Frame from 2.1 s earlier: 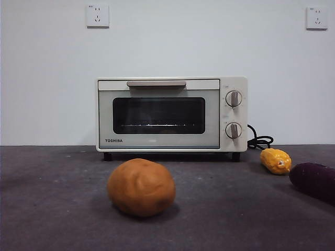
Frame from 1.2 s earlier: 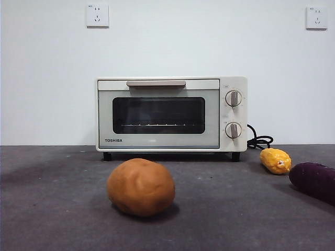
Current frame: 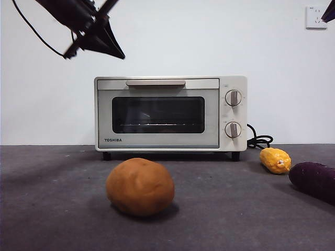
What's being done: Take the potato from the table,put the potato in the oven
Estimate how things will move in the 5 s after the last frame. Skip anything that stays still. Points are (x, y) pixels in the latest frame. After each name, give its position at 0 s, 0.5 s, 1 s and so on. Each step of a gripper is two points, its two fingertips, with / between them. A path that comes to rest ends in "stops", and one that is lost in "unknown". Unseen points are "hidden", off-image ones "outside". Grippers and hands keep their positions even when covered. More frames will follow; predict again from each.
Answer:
oven door: (159, 113) (158, 113) (157, 114) (157, 114) (157, 115) (156, 120) (155, 127) (155, 130) (154, 137) (153, 150) (153, 151)
left gripper: (123, 59)/(125, 56) (137, 78)/(139, 76) (136, 82)/(139, 80) (133, 86)/(135, 84) (134, 90)/(137, 89) (132, 104)/(136, 103) (128, 129)/(132, 128) (124, 136)/(129, 135) (119, 140)/(124, 140) (126, 142)/(130, 142) (129, 34)/(133, 34)
right gripper: (321, 18)/(326, 22) (324, 19)/(328, 23) (329, 22)/(333, 26) outside outside outside outside outside outside outside outside

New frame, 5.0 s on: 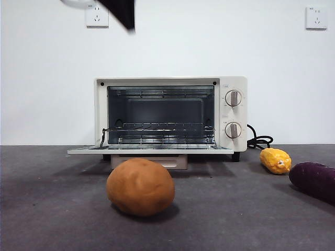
potato: (141, 187) (141, 187) (141, 187) (141, 187) (144, 187) (150, 183) (137, 65) (152, 65) (148, 98) (158, 104) (160, 110)
right gripper: outside (153, 42)/(207, 89) (138, 90)/(195, 119) (112, 158)/(176, 161) (104, 191)/(168, 180) (121, 197)/(174, 180) (115, 72)/(155, 67) (134, 68)/(167, 70) (132, 102)/(163, 103) (143, 107)/(172, 108) (146, 113)/(173, 114)

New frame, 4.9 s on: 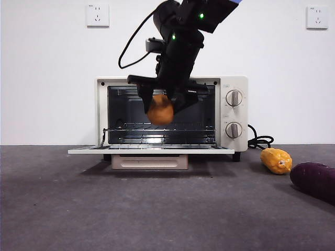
potato: (160, 110) (161, 110) (161, 113) stops
left gripper: outside outside outside outside outside outside (12, 61)/(18, 59) (32, 113)/(36, 110) (48, 146)/(52, 143) (62, 157)/(65, 155) (73, 158)/(76, 155)
right gripper: (146, 113)/(173, 114) (147, 114)/(174, 115) (144, 119)/(181, 120) (147, 116)/(188, 115) (141, 101)/(188, 92) outside outside outside outside outside outside

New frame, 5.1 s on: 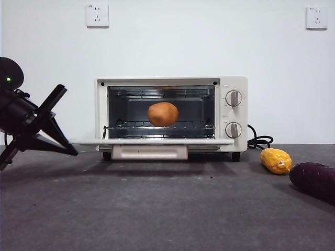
oven door: (153, 145) (155, 129) (157, 117) (158, 114) stops
left gripper: (75, 155)/(78, 153) (88, 134)/(90, 132) (99, 99)/(100, 97) (99, 92)/(100, 90) outside outside outside outside outside outside outside

